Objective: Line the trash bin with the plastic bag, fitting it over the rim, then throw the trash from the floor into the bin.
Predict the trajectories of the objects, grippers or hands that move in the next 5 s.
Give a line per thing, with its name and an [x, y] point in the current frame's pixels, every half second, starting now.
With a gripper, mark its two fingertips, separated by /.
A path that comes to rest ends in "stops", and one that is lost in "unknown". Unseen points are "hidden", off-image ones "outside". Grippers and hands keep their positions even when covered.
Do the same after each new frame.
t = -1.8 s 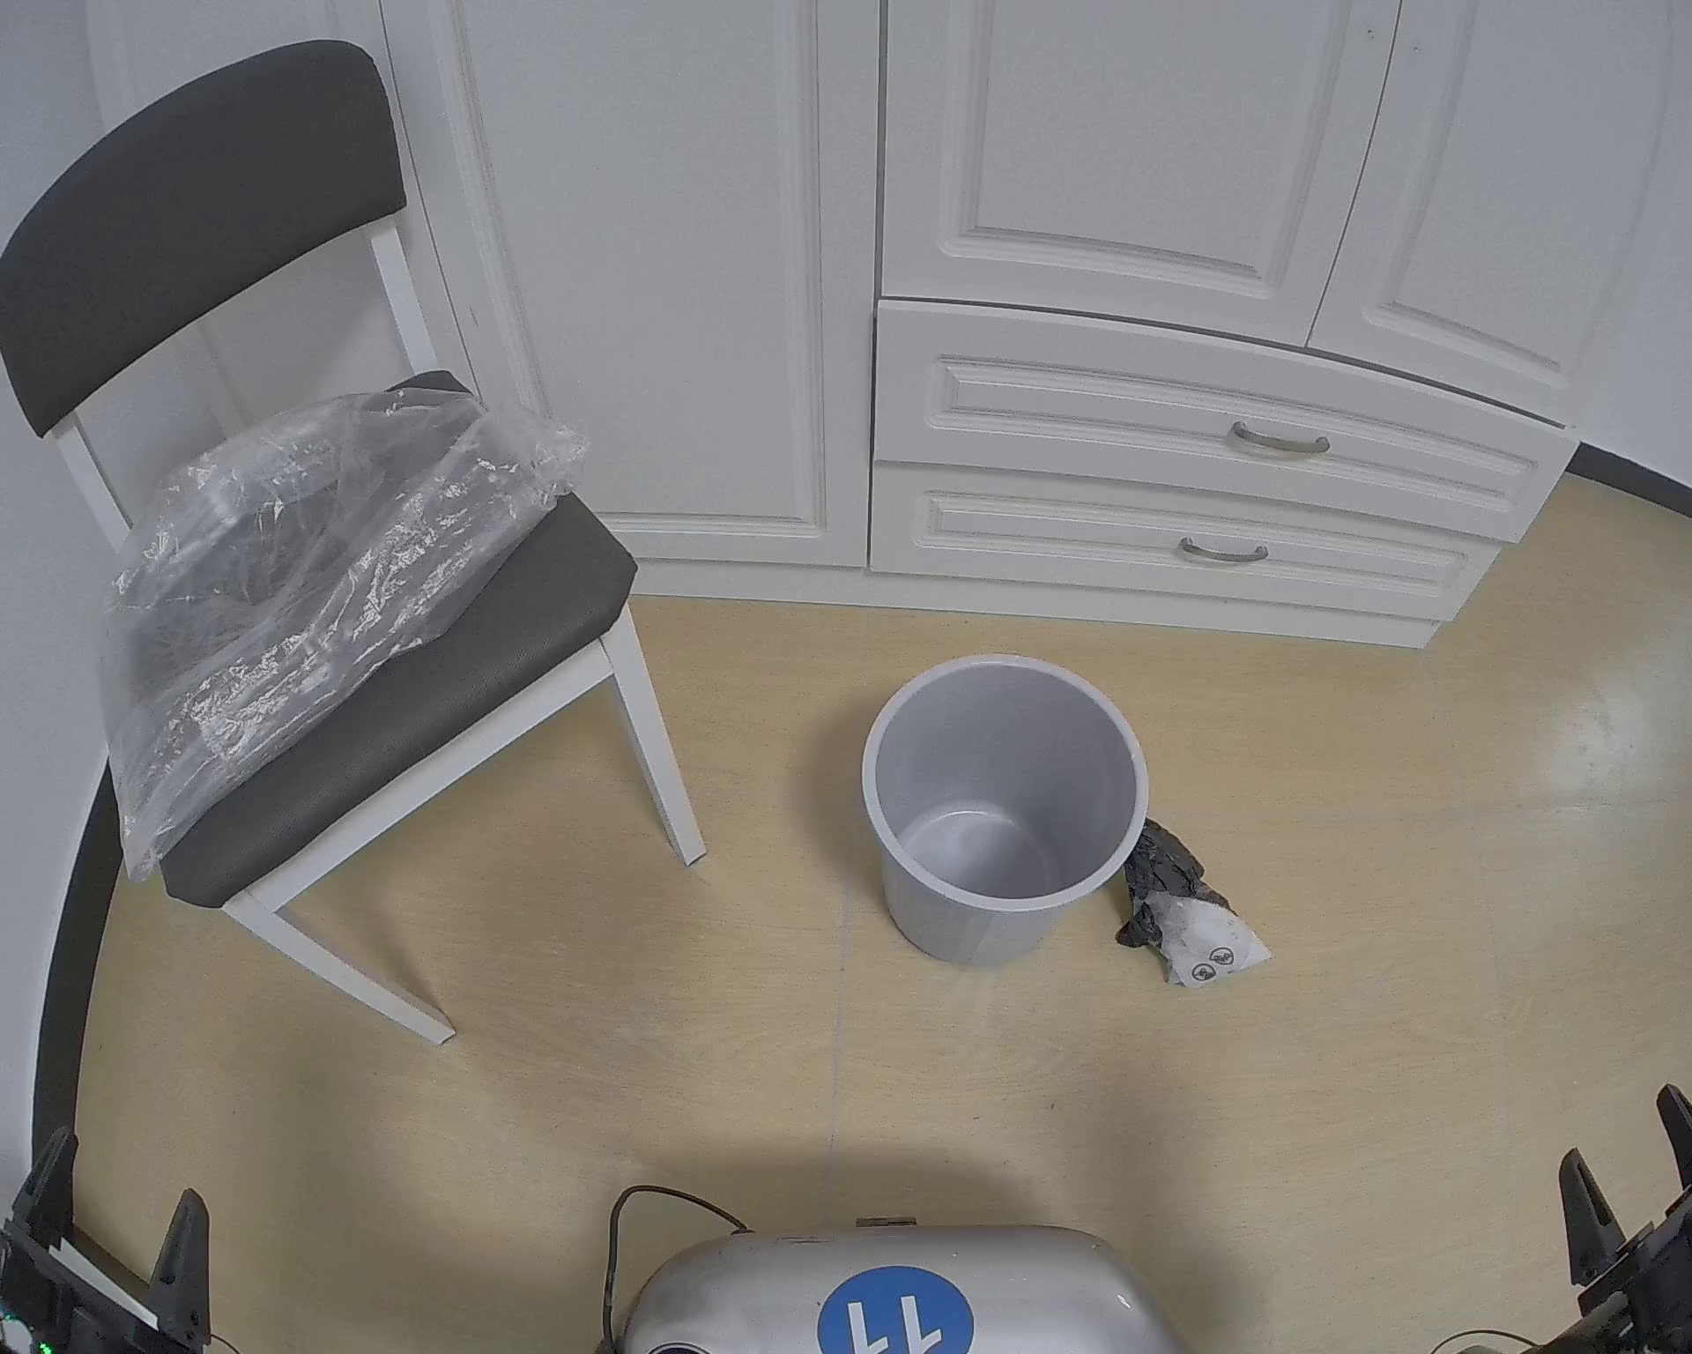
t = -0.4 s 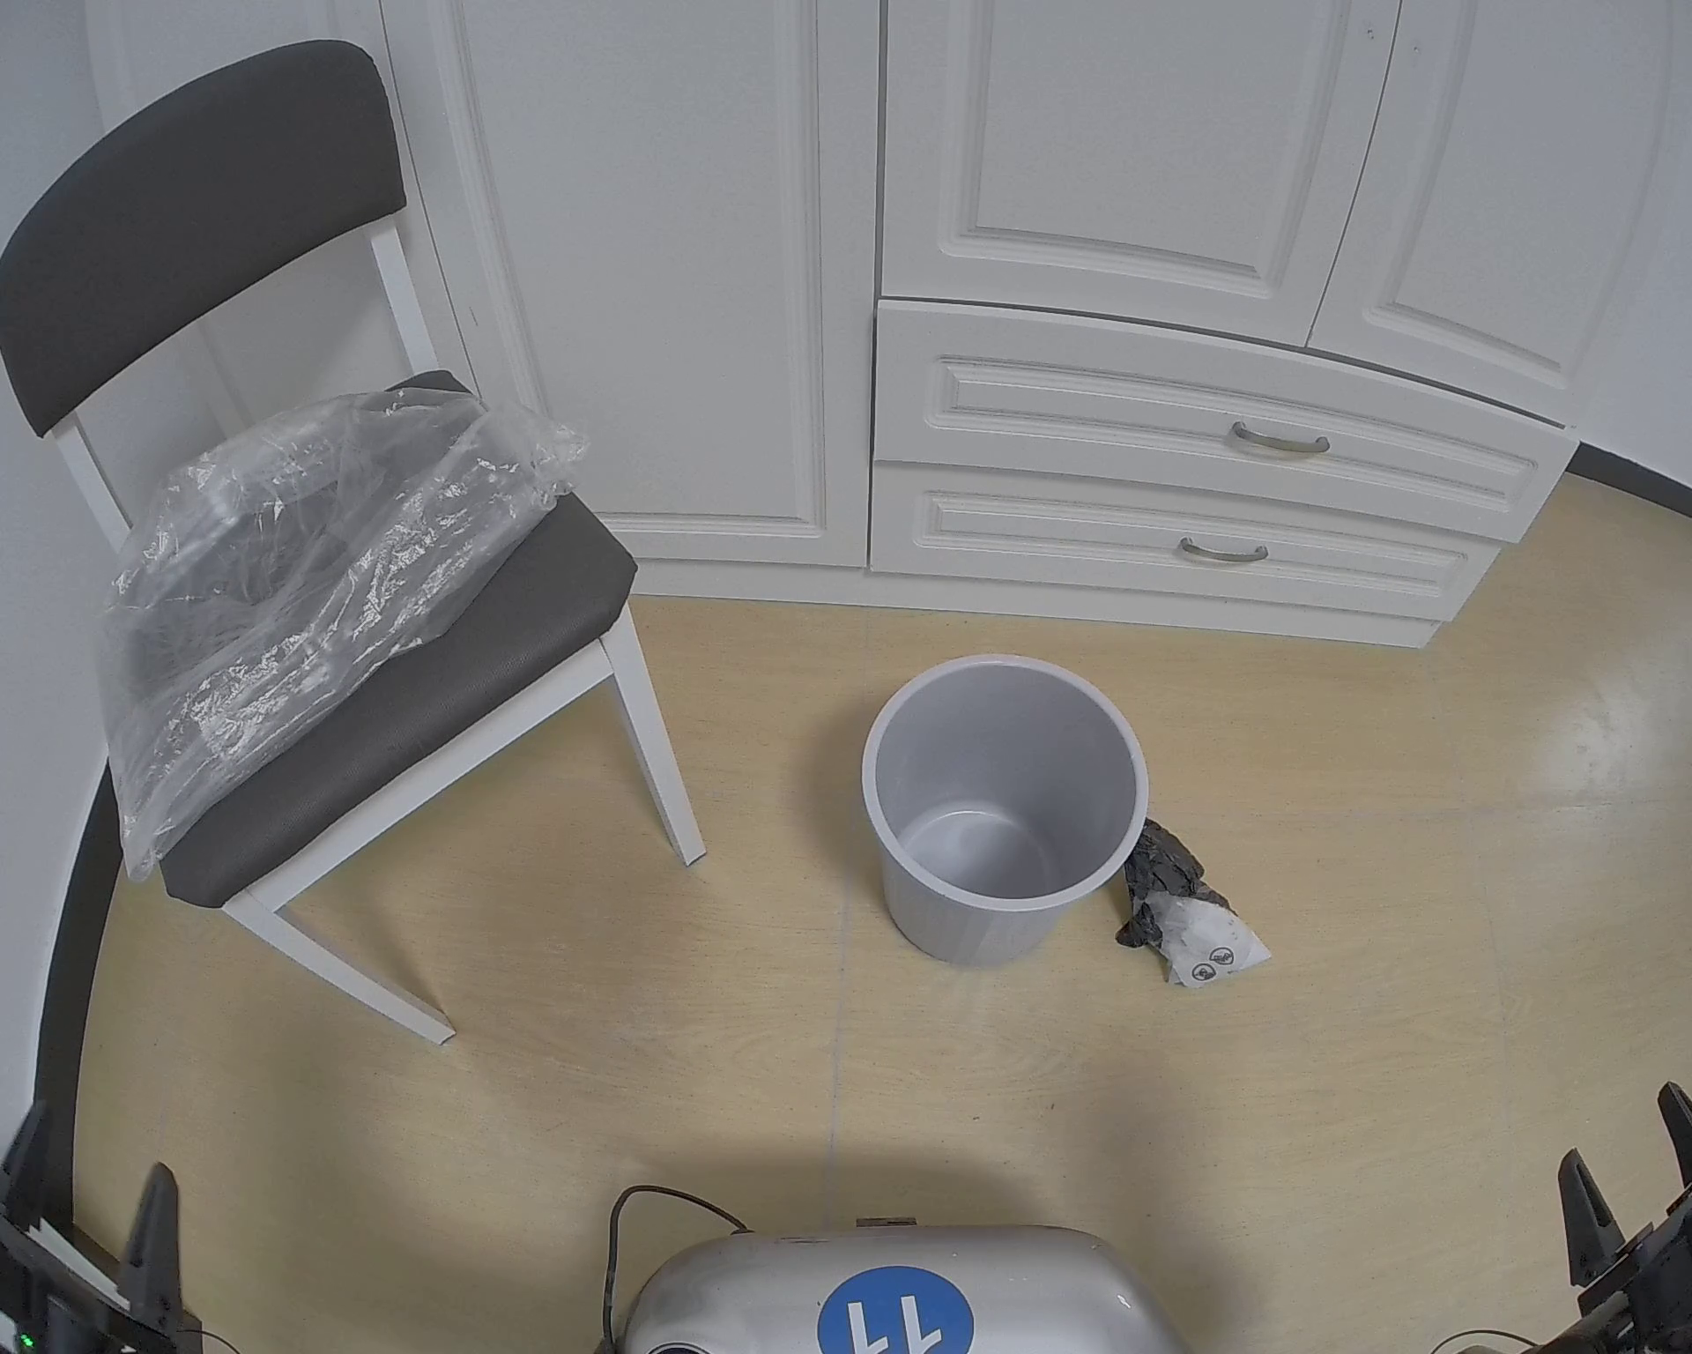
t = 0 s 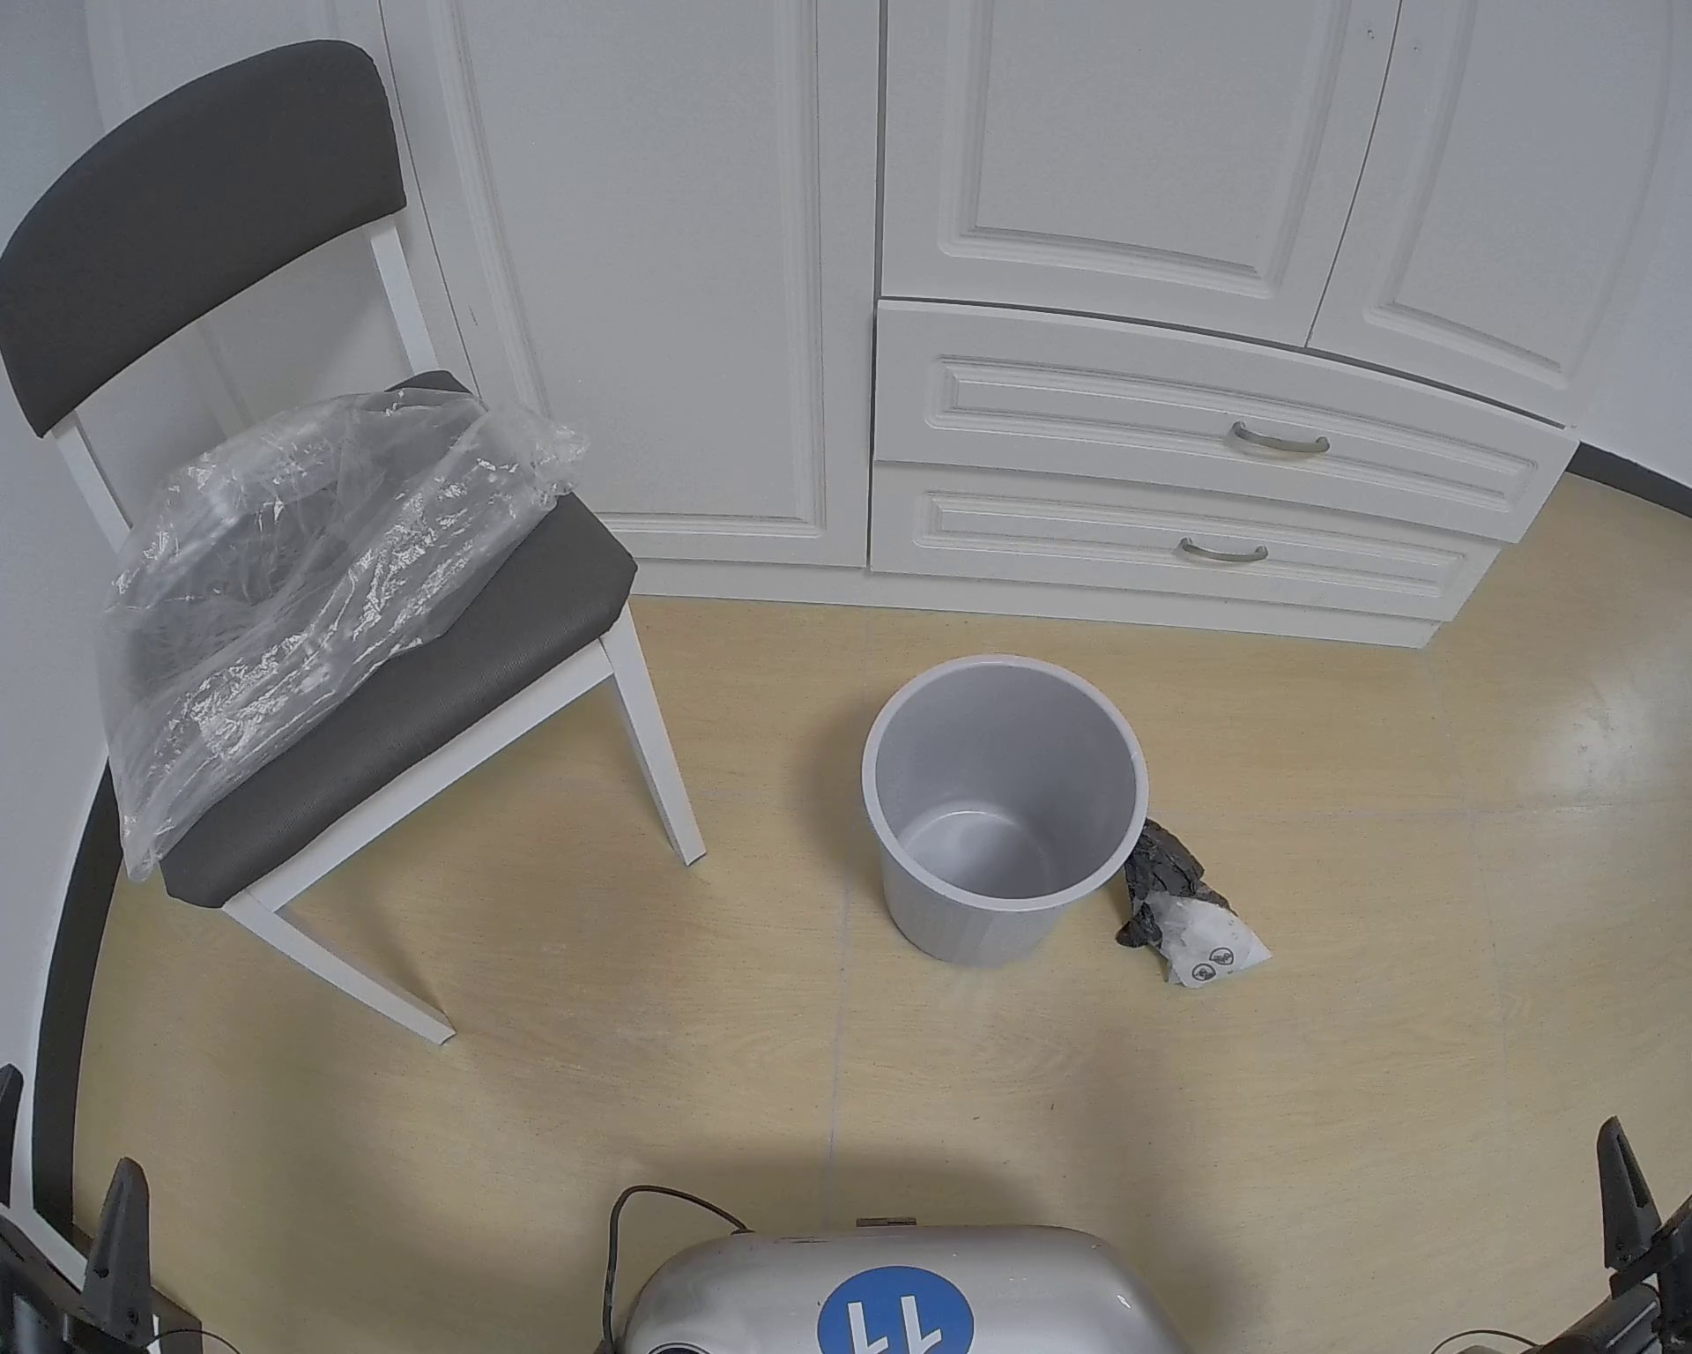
robot's left gripper: [16, 1072]/[128, 1159] outside/[101, 1023] [17, 932]/[133, 948] [19, 837]/[147, 877] [13, 894]/[135, 936] [43, 884]/[151, 910] [42, 860]/[144, 869] [29, 856]/[129, 861] [33, 848]/[131, 849] [10, 797]/[105, 788] [30, 821]/[128, 815]
robot's right gripper: [1610, 1124]/outside [1624, 1092]/outside [1681, 849]/outside [1660, 782]/outside [1591, 732]/[1660, 733] [1550, 729]/[1610, 747] [1536, 735]/[1597, 751] [1531, 736]/[1589, 755] [1543, 709]/[1596, 734] [1561, 662]/[1608, 697] [1596, 668]/[1646, 711]

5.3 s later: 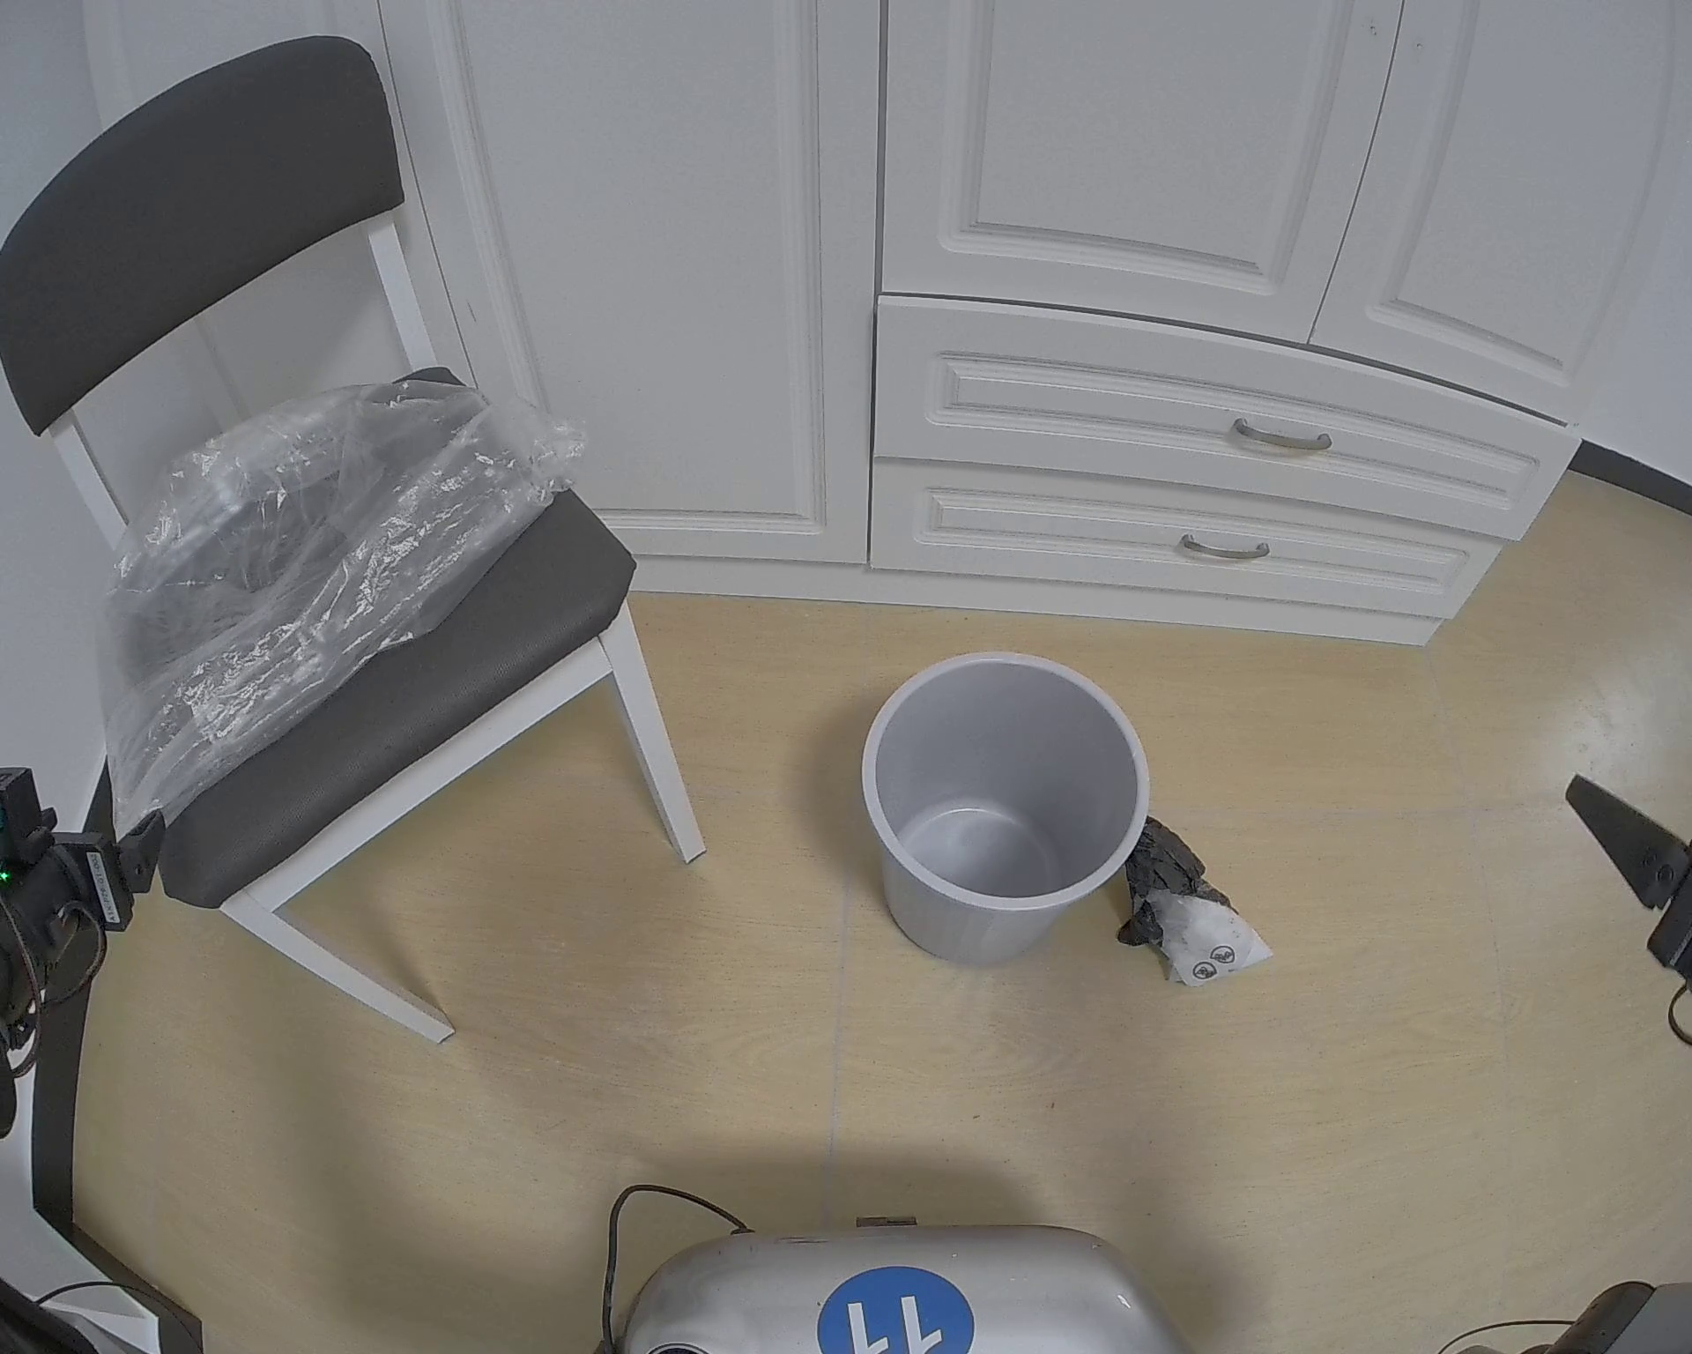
robot's left gripper: [52, 818]/[153, 818] [88, 763]/[201, 769] [62, 726]/[177, 734] [68, 661]/[187, 683] [94, 666]/[215, 700] [53, 907]/[178, 960] [17, 849]/[119, 882] [52, 851]/[143, 867] [48, 811]/[130, 797] [31, 763]/[112, 748] [63, 757]/[143, 747]
robot's right gripper: [1579, 787]/[1632, 826] [1665, 859]/outside outside outside [1689, 621]/outside [1611, 730]/[1647, 764] [1571, 765]/[1619, 791] [1534, 771]/[1592, 798] [1534, 765]/[1591, 794] [1535, 759]/[1591, 792] [1540, 745]/[1593, 781]

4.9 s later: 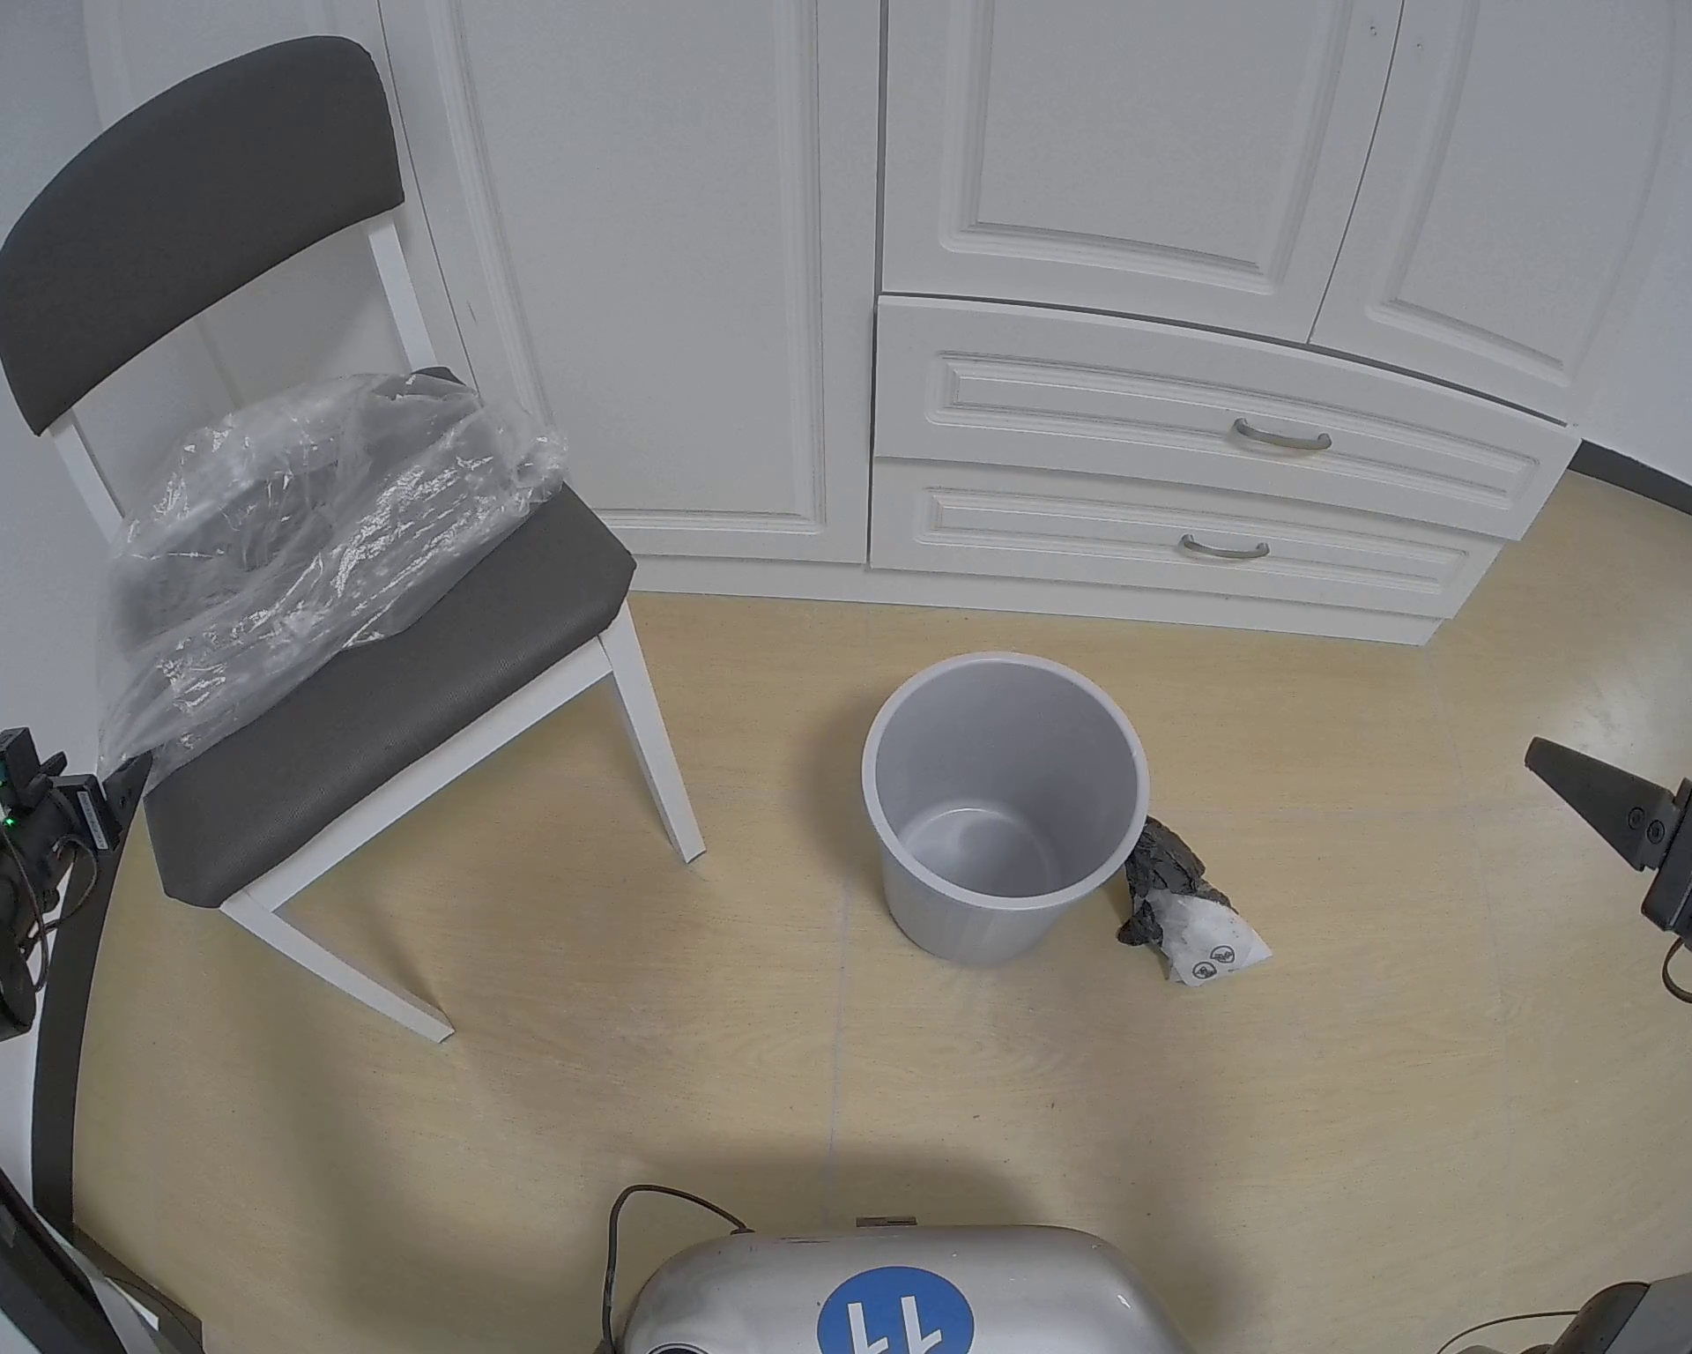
clear plastic bag: [301, 545] [301, 537] [294, 546] [302, 553] [330, 555] [354, 559] [374, 568] [404, 597] [449, 656] [497, 705] [524, 753]
robot's left gripper: [61, 760]/[142, 751] [78, 760]/[150, 738] [114, 741]/[118, 739] [108, 721]/[111, 719] [148, 691]/[151, 689] [130, 621]/[133, 619] [204, 657]/[209, 658] [248, 633]/[254, 637] [245, 632]/[250, 636] [257, 632]/[261, 639] [274, 626]/[278, 633]
robot's right gripper: [1539, 749]/[1592, 785] [1537, 739]/[1590, 776] [1549, 719]/[1598, 751] [1588, 751]/[1633, 747] [1604, 759]/[1648, 748] [1574, 783]/[1629, 765] [1563, 767]/[1627, 734] [1533, 732]/[1599, 702] [1487, 777]/[1559, 731] [1379, 813]/[1467, 753] [1343, 839]/[1436, 772]

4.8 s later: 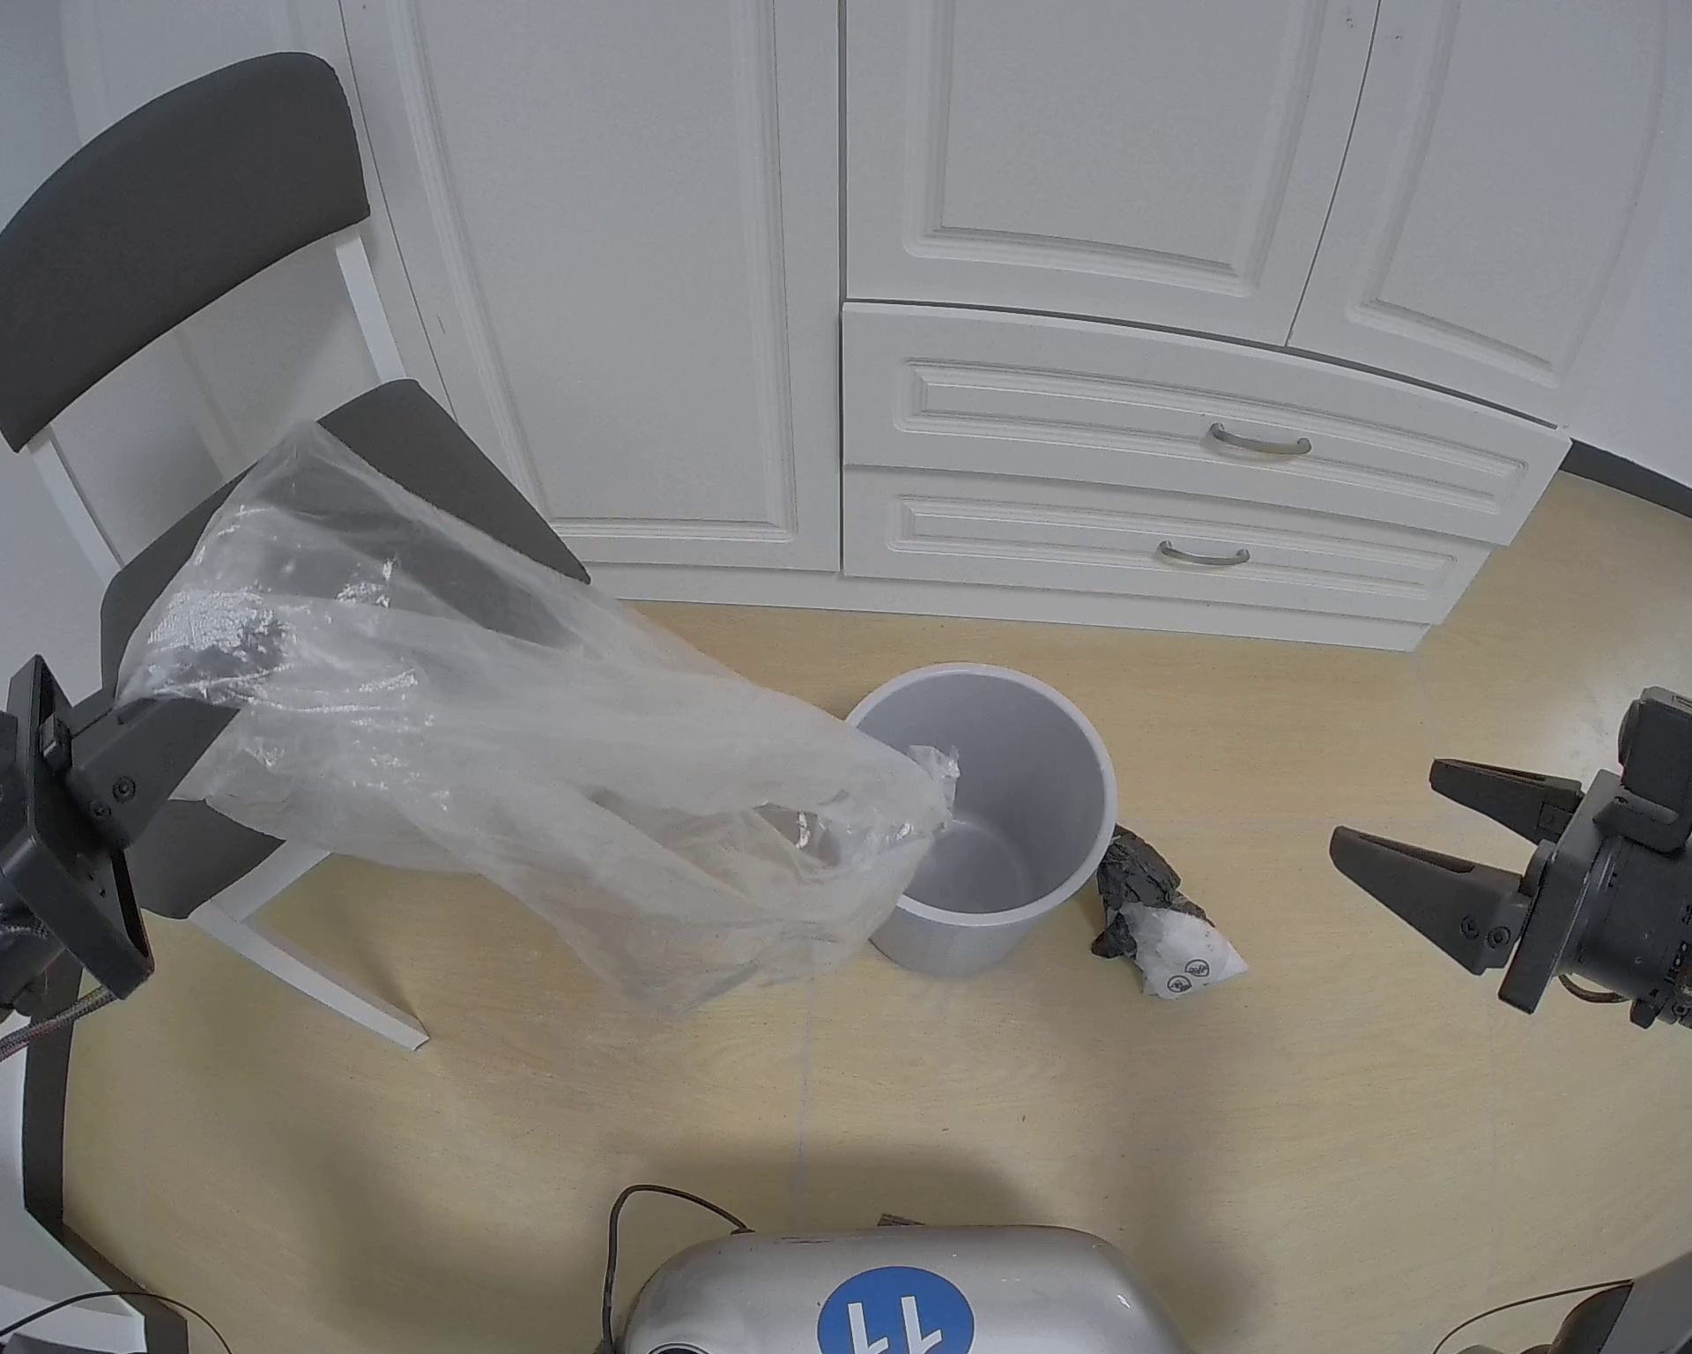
clear plastic bag: [524, 733] [524, 783] [534, 843] [560, 832] [637, 766] [761, 785] [731, 756] [702, 727] [672, 698] [669, 688] [667, 678]
robot's left gripper: [266, 623]/[269, 629] [277, 633]/[281, 639] [277, 624]/[280, 630] [302, 560]/[305, 566] [515, 430]/[519, 434] [563, 404]/[565, 405] [608, 386]/[612, 388] [510, 329]/[511, 329] [407, 298]/[407, 296] [381, 296]/[381, 294] [401, 305]/[401, 304]
robot's right gripper: [1345, 839]/[1437, 773] [1346, 836]/[1439, 769] [1349, 831]/[1440, 769] [1317, 882]/[1413, 807] [1241, 861]/[1343, 842] [1138, 939]/[1255, 918] [1005, 1100]/[1139, 1048] [942, 925]/[1074, 929] [1073, 837]/[1200, 834] [1124, 916]/[1242, 875] [994, 1049]/[1132, 987]

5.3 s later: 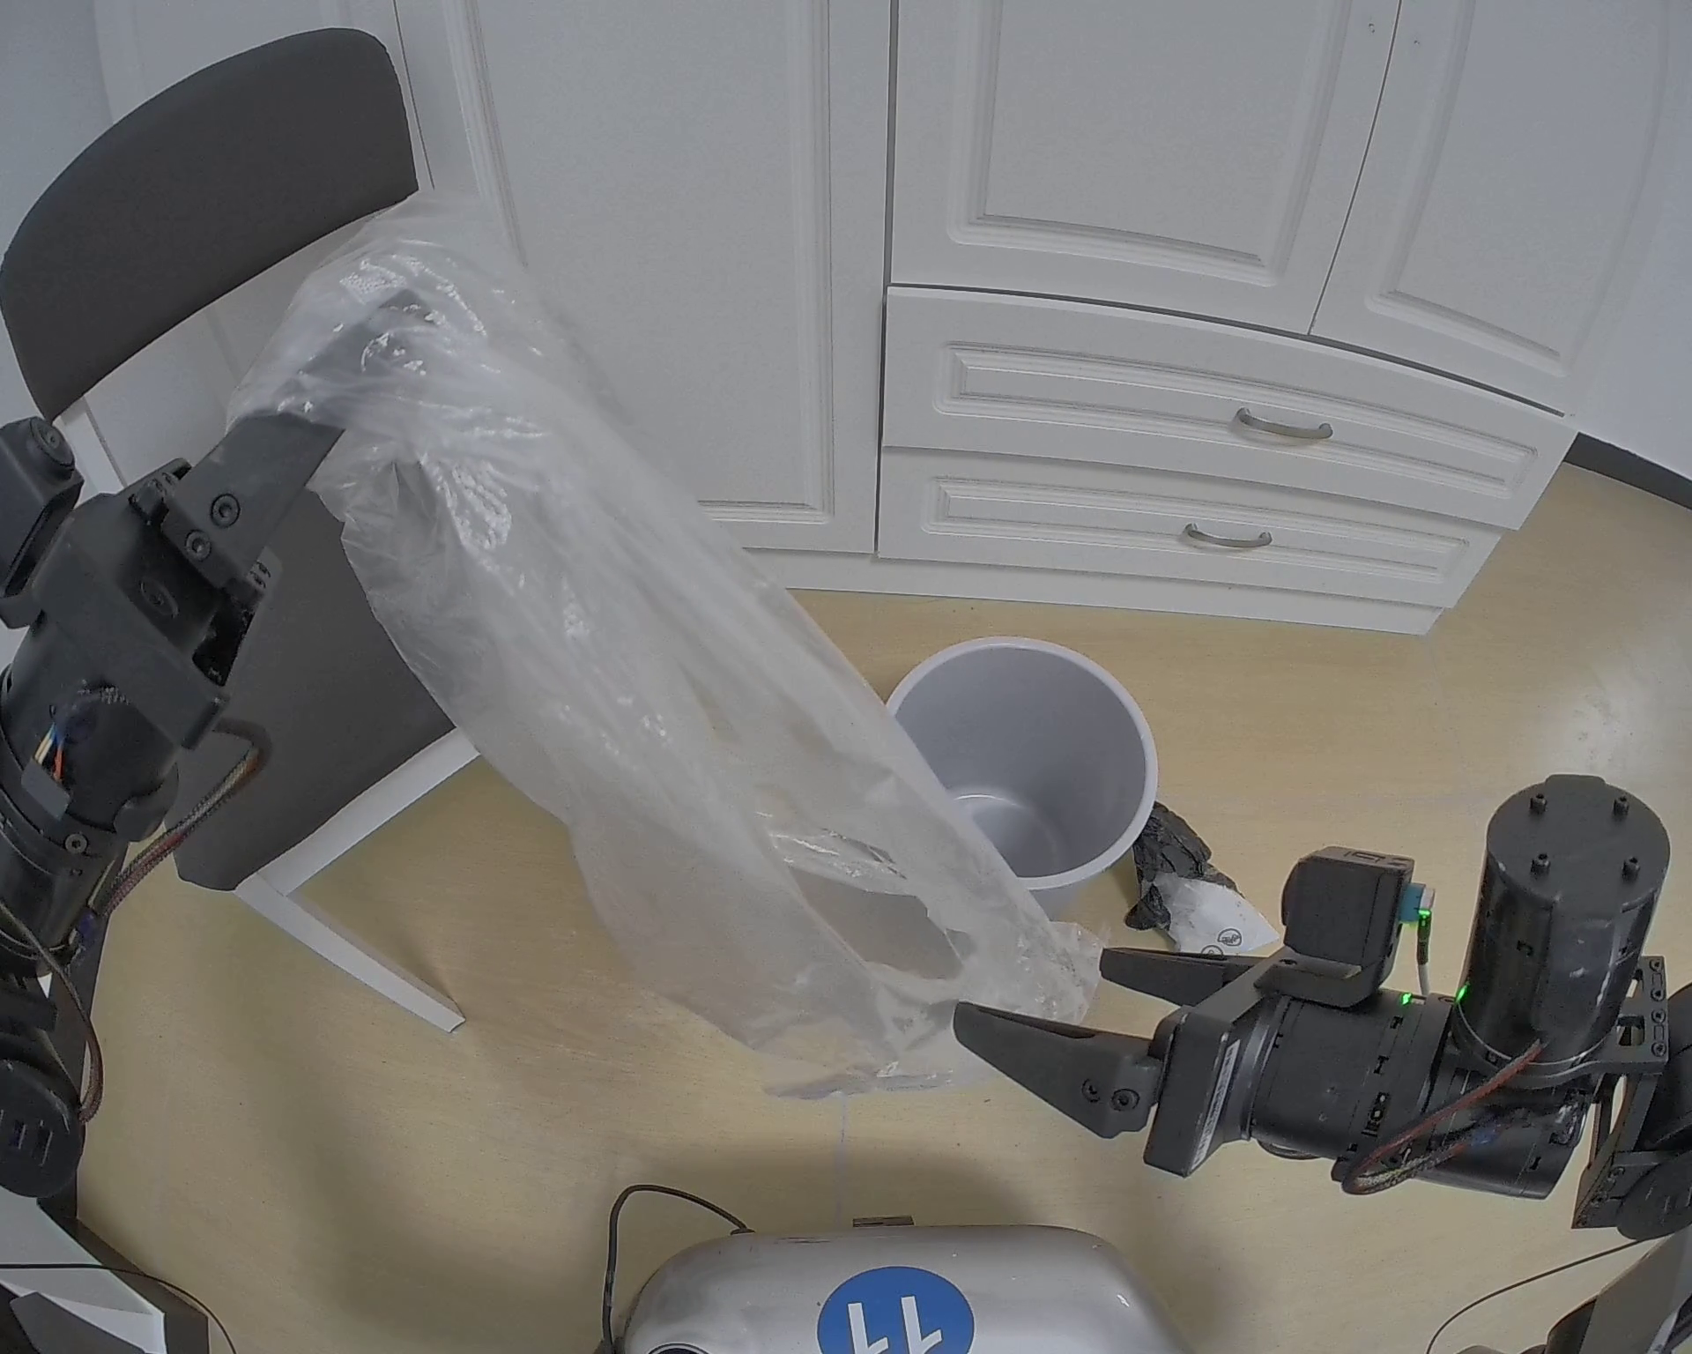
clear plastic bag: [666, 672] [629, 627] [621, 599] [582, 595] [564, 581] [567, 569] [551, 562] [534, 555] [505, 539] [529, 561] [520, 550]
robot's left gripper: [406, 307]/[407, 306] [421, 257]/[418, 256] [404, 242]/[399, 240] [356, 199]/[351, 196] [334, 206]/[329, 203] [311, 185]/[304, 182] [300, 123]/[286, 118] [294, 91]/[279, 85] [254, 62]/[238, 56] [256, 57]/[238, 50] [223, 35]/[203, 29]
robot's right gripper: [967, 1018]/[1106, 962] [921, 1035]/[1065, 984] [915, 858]/[1058, 847] [917, 1006]/[1067, 956] [967, 839]/[1116, 820] [939, 878]/[1088, 857] [895, 850]/[1038, 853] [869, 901]/[1012, 891] [862, 938]/[1007, 918] [841, 954]/[984, 933] [848, 965]/[967, 950]

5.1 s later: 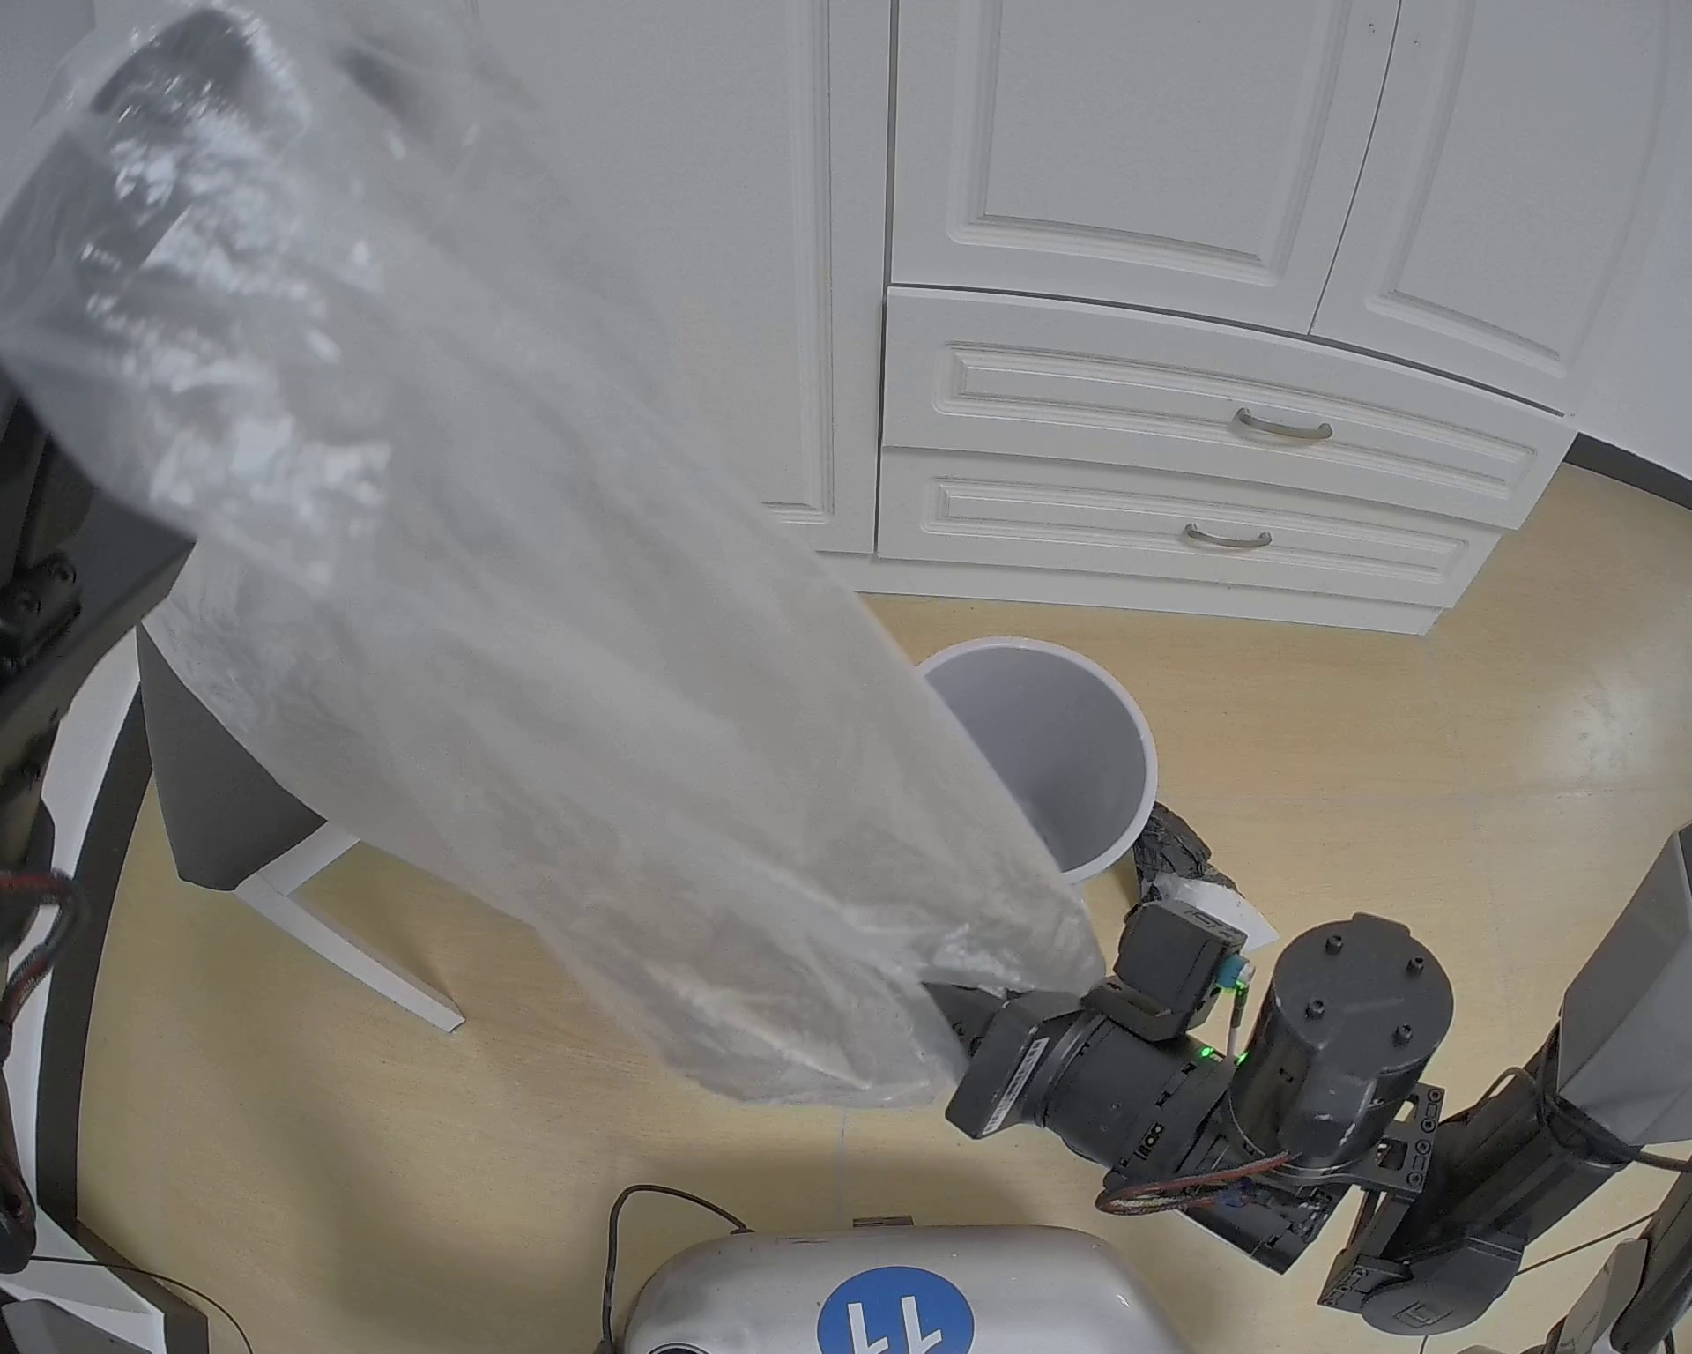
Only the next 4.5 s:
clear plastic bag: [518, 547] [674, 550] [1031, 788] [1040, 827] [1048, 855] [1061, 898] [1055, 917] [1070, 834] [1077, 813] [1146, 757]
robot's left gripper: [230, 38]/[210, 31] [482, 264]/[473, 260] [761, 720]/[768, 722] [684, 738]/[692, 740] [726, 765]/[735, 770] [737, 884]/[745, 888] [718, 873]/[726, 876] [748, 731]/[757, 731] [851, 600]/[860, 596] [1005, 596]/[1014, 592]
robot's right gripper: [878, 949]/[945, 942] [1075, 778]/[1082, 778] [1244, 654]/[1250, 656] [1279, 695]/[1285, 695] [1294, 722]/[1300, 721] [1300, 724]/[1306, 724] [1302, 730]/[1309, 730] [1338, 697]/[1344, 696] [1311, 727]/[1317, 726] [1281, 639]/[1287, 639]

